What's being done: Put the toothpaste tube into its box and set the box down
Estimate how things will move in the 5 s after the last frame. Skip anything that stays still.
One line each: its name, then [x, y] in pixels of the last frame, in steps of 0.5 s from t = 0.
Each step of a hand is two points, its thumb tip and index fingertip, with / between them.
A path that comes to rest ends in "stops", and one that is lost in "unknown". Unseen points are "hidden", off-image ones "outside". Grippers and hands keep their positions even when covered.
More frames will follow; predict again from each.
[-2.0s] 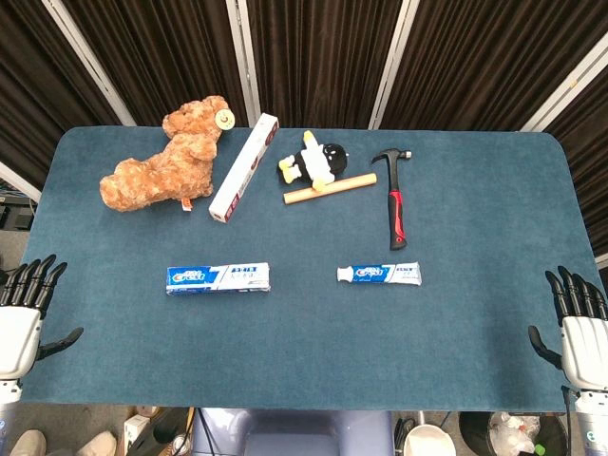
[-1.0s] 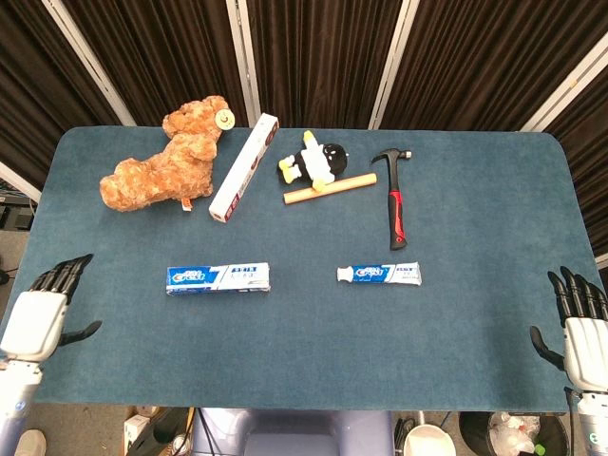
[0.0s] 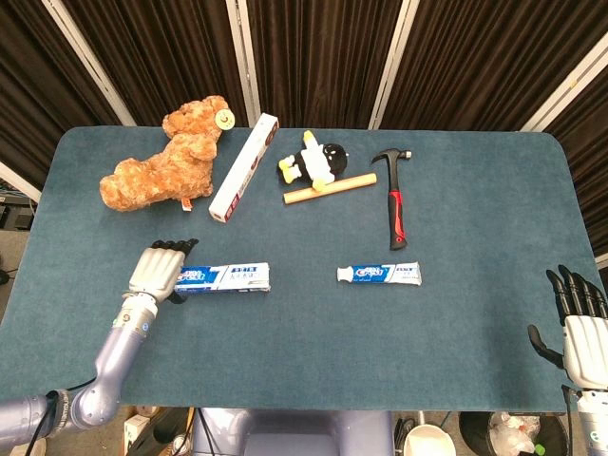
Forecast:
blue and white toothpaste box: [219, 278] [219, 279] [227, 273] [223, 263] [216, 245] [214, 233] [211, 225] [193, 220] [184, 217] [186, 217] [195, 220]
left robot hand: [182, 300]/[198, 240] [193, 303]/[207, 256] [204, 297]/[216, 259] [202, 284]/[216, 248] [199, 261]/[206, 231] [199, 250]/[204, 219] [198, 242]/[203, 212] [182, 237]/[185, 205] [175, 234]/[179, 202] [177, 233]/[180, 202] [185, 236]/[189, 205]
right robot hand: [530, 326]/[548, 271] [531, 326]/[550, 271] [533, 326]/[551, 271] [530, 326]/[548, 271] [526, 328]/[542, 272] [507, 317]/[518, 261] [452, 292]/[447, 238] [407, 295]/[397, 251] [395, 290]/[383, 254] [393, 288]/[383, 257] [399, 285]/[393, 259]

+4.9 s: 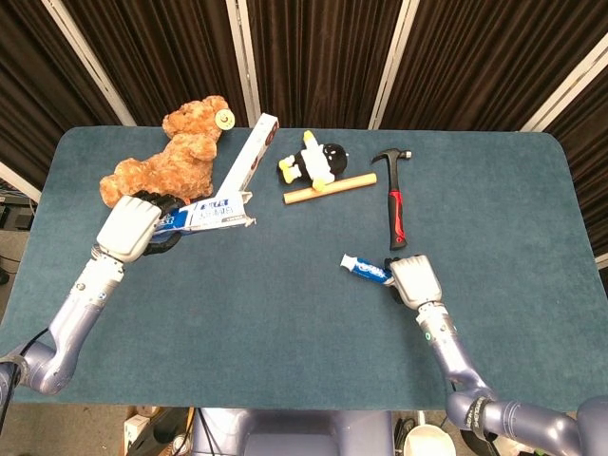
blue and white toothpaste box: [189, 218] [217, 229] [266, 237] [311, 227] [322, 213] [322, 212] [331, 216] [337, 216] [348, 219] [367, 221] [392, 227]
toothpaste tube: [380, 275] [409, 257] [467, 226] [477, 200] [463, 194] [448, 206] [444, 207] [447, 206] [448, 208] [447, 210] [447, 213]
left robot hand: [180, 234]/[183, 202] [206, 244]/[212, 213] [253, 252]/[260, 223] [298, 242]/[305, 212] [308, 230]/[313, 197] [310, 228]/[315, 197] [316, 232]/[324, 201] [322, 233]/[330, 201] [333, 237]/[341, 204] [351, 238]/[360, 205] [374, 246]/[385, 212]
right robot hand: [393, 289]/[387, 262] [424, 270]/[419, 244] [484, 242]/[482, 214] [497, 216]/[493, 186] [486, 207]/[478, 178] [471, 217]/[462, 189] [468, 218]/[457, 190] [470, 217]/[459, 191] [471, 218]/[460, 192] [471, 219]/[460, 194] [476, 219]/[465, 193]

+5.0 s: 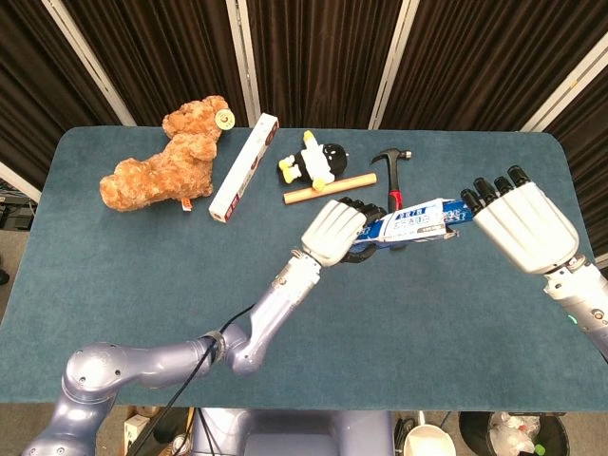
blue and white toothpaste box: [392, 227] [398, 224] [403, 225] [401, 224] [393, 214] [371, 205] [330, 200] [308, 192] [300, 190] [284, 199] [266, 241]
toothpaste tube: [447, 213] [453, 210] [431, 221] [417, 224] [411, 213] [396, 204] [361, 194] [338, 187] [318, 185] hidden hidden
left robot hand: [374, 246]/[385, 212] [381, 243]/[389, 208] [380, 240]/[387, 206] [376, 236]/[383, 204] [365, 229]/[370, 199] [339, 226]/[339, 192] [300, 227]/[293, 189] [280, 226]/[269, 182] [272, 224]/[262, 185] [259, 226]/[251, 194] [243, 261]/[241, 234]
right robot hand: [476, 219]/[465, 193] [482, 219]/[469, 189] [488, 229]/[453, 181] [498, 231]/[454, 172] [531, 221]/[490, 151] [559, 211]/[524, 137] [555, 214]/[519, 140] [553, 216]/[517, 143] [551, 218]/[514, 145] [552, 220]/[516, 147] [537, 225]/[504, 153]

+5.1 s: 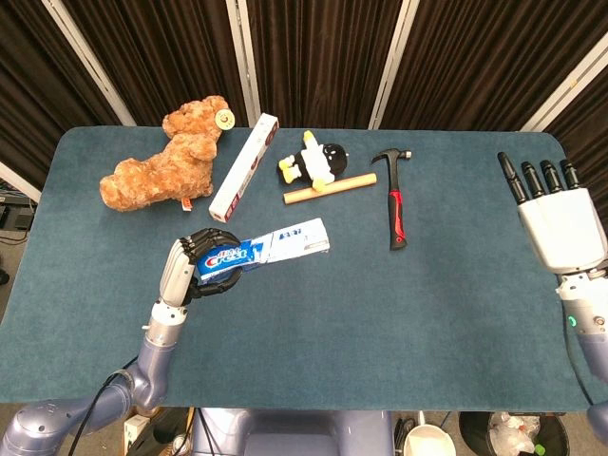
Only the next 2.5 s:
blue and white toothpaste box: [262, 251] [249, 260] [240, 267] [239, 278] [236, 282] [236, 282]
left robot hand: [239, 270]/[239, 243] [228, 278]/[229, 251] [222, 282]/[226, 256] [221, 293]/[229, 260] [200, 306]/[211, 248] [167, 301]/[164, 240]
right robot hand: [533, 226]/[501, 154] [493, 250]/[498, 188] [495, 260]/[503, 199] [494, 258]/[501, 197] [495, 262]/[503, 201] [504, 281]/[510, 221]

